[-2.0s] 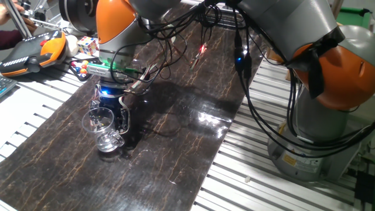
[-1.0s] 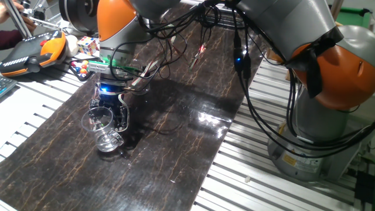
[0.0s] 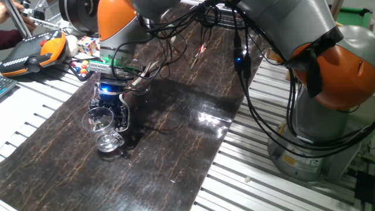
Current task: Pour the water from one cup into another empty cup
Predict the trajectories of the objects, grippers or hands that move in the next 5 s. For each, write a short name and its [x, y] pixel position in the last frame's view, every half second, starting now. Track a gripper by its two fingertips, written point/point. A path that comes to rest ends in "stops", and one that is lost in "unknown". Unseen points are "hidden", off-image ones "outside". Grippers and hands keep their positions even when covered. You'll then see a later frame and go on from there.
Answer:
clear glass mug with handle: [103, 130] [103, 130] [103, 130] [102, 129] [102, 128] [101, 125] [100, 123] [101, 120] [102, 116] [103, 113] [104, 109]
gripper: [95, 130]/[116, 136] [96, 132]/[115, 137] [96, 132]/[115, 137] [95, 131]/[115, 136] [95, 129]/[114, 135] [94, 125]/[113, 130] [94, 124]/[113, 130] [94, 121]/[113, 126] [95, 118]/[114, 123] [95, 116]/[114, 121] [96, 110]/[116, 115]

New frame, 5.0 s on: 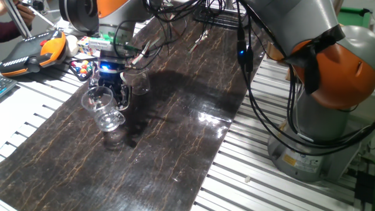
clear glass mug with handle: [104, 109] [104, 96] [106, 88] [108, 80] [110, 71] [113, 64] [115, 61] [116, 60] [118, 58] [119, 56] [124, 51]
gripper: [96, 110]/[116, 115] [97, 98]/[117, 102] [99, 89]/[119, 93] [101, 81]/[120, 85] [103, 73]/[123, 78] [107, 67]/[126, 71] [113, 62]/[132, 67] [112, 62]/[131, 66] [112, 61]/[131, 66] [113, 61]/[131, 66] [119, 53]/[137, 58]

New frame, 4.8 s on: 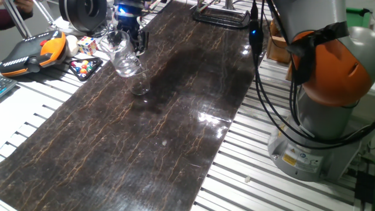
clear glass mug with handle: [121, 54] [128, 47] [135, 41] [138, 37] [138, 37] [138, 36] [138, 35] [139, 33] stops
gripper: [116, 57]/[134, 62] [124, 46]/[142, 51] [130, 43]/[148, 47] [133, 41]/[150, 45] [133, 40]/[150, 45] [134, 40]/[149, 45] [136, 37]/[150, 42] [136, 36]/[150, 42] [137, 34]/[151, 41] stops

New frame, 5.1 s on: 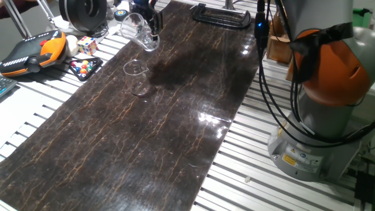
clear glass mug with handle: [141, 32] [141, 33] [141, 34] [143, 34] [145, 35] [146, 36] [146, 36] [147, 36] [147, 37] [147, 38] [146, 40]
gripper: [140, 33]/[153, 40] [140, 33]/[153, 41] [140, 33]/[154, 41] [142, 33]/[157, 41] [144, 33]/[158, 41] [145, 34]/[160, 42] stops

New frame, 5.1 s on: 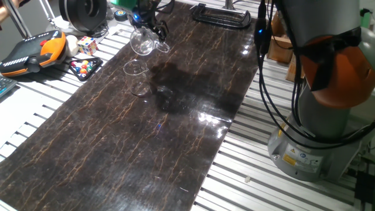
clear glass mug with handle: [146, 40] [145, 41] [144, 41] [143, 42] [141, 42] [140, 42] [139, 42] stops
gripper: [144, 34]/[161, 41] [143, 33]/[160, 40] [142, 33]/[160, 40] [141, 34]/[158, 40] [139, 34]/[157, 40] [138, 34]/[156, 40] [136, 33]/[155, 39] [136, 32]/[154, 39] [135, 32]/[153, 38] stops

